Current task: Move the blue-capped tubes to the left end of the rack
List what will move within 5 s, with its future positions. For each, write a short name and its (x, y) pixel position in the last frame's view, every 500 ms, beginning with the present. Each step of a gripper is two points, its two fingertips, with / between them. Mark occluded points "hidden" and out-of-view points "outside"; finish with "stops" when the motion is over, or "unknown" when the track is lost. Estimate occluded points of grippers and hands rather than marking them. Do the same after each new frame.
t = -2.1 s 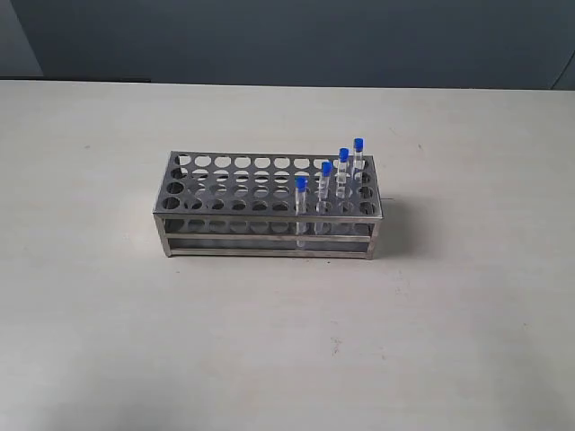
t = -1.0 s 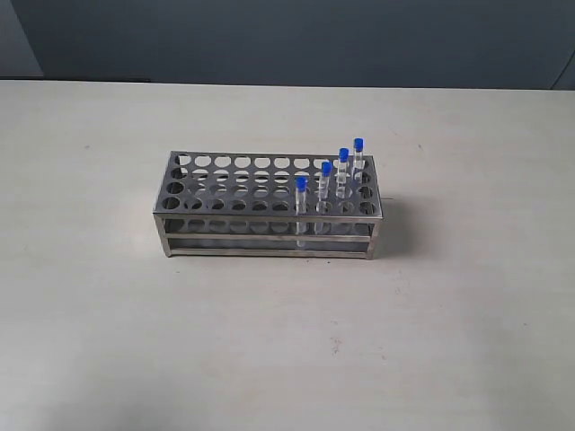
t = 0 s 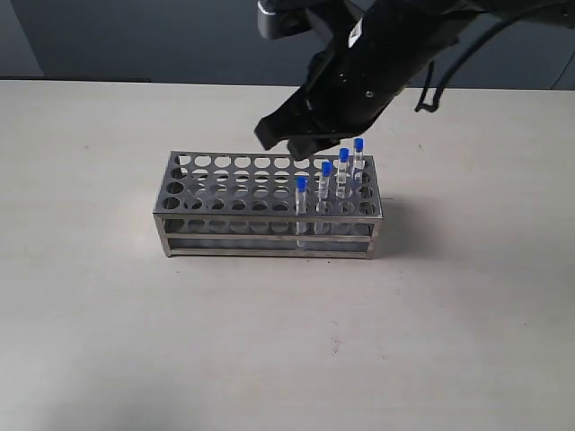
blue-capped test tube: (301, 212) (301, 212) (301, 212) (300, 202) (280, 165) (248, 117) (195, 110) (173, 128) (180, 137) (183, 154) (183, 169)
robot's right gripper: (289, 152)/(300, 146) (281, 183)/(300, 172) (285, 206)/(303, 195) (293, 202)/(302, 196) (290, 150)/(300, 144) (252, 94)/(263, 88) (187, 90)/(197, 85) (166, 114)/(176, 109) (175, 111)/(184, 105) (179, 137)/(188, 131) (180, 162)/(188, 157)

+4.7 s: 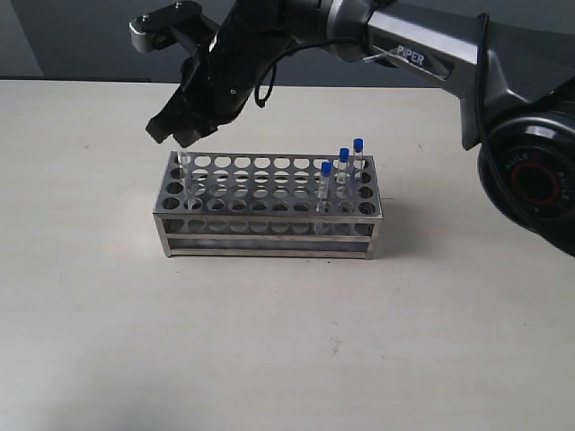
blue-capped test tube: (183, 162) (183, 173) stops
blue-capped test tube: (323, 197) (323, 197) (323, 197) (323, 197) (323, 197) (324, 186) (328, 161) (325, 134) (241, 117) (197, 136) (179, 157)
robot's right gripper: (180, 142)/(188, 136) (169, 165)/(184, 156) (169, 159)/(189, 147) (269, 108)/(291, 95) (308, 166)/(329, 154) (310, 177)/(330, 165) (312, 174)/(321, 169) (316, 108)/(326, 102) (221, 94)/(231, 87) (159, 123)/(168, 114) (163, 146)/(171, 137)

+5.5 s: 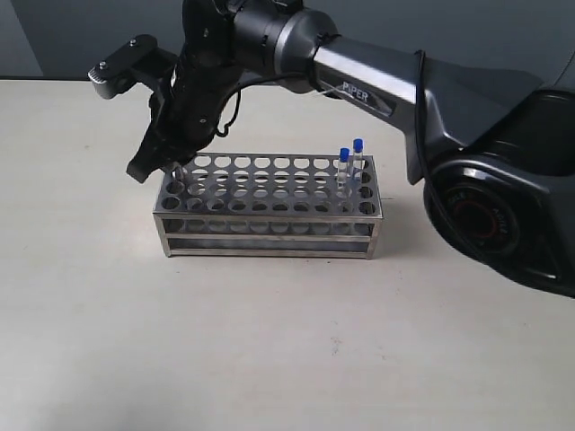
blue-capped test tube: (341, 182) (341, 182) (341, 182) (341, 182) (341, 182) (341, 182) (341, 182) (342, 159) (283, 125) (229, 120) (206, 132)
robot's right gripper: (160, 170)/(168, 162) (151, 190)/(175, 169) (148, 174)/(175, 152) (211, 122)/(239, 99) (317, 134)/(345, 117) (322, 159)/(350, 143) (333, 166)/(343, 160) (332, 150)/(341, 145) (289, 88)/(299, 81) (174, 121)/(183, 112) (158, 127)/(167, 119)

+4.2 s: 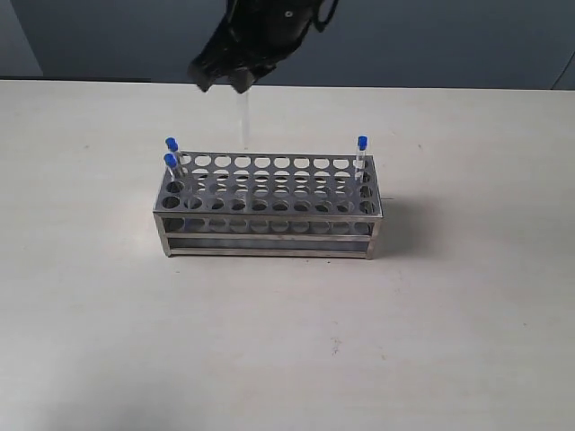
blue-capped test tube: (243, 112) (220, 125) (196, 137) (172, 150) (167, 157) (172, 180) (175, 191) (178, 193) stops
robot's right gripper: (232, 87)/(242, 79) (164, 126)/(173, 117) (157, 128)/(166, 119) (156, 129)/(165, 120) (151, 134)/(160, 126) (156, 164)/(164, 155) (158, 183)/(166, 175) (155, 187)/(169, 173) (148, 164)/(172, 143) (204, 123)/(228, 101) (354, 118)/(380, 104)

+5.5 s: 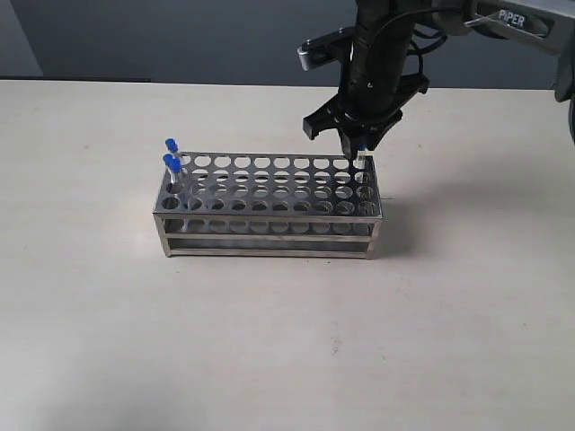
blue-capped test tube: (358, 170) (363, 148) (338, 112) (210, 155) (164, 154) (168, 181) (173, 209) (174, 215) stops
robot's right gripper: (346, 158)/(366, 149) (350, 131)/(360, 127) (319, 98)/(328, 93) (186, 140)/(196, 132) (140, 143)/(150, 136) (145, 172)/(154, 164) (148, 201)/(157, 194) (138, 196)/(156, 183) outside outside outside

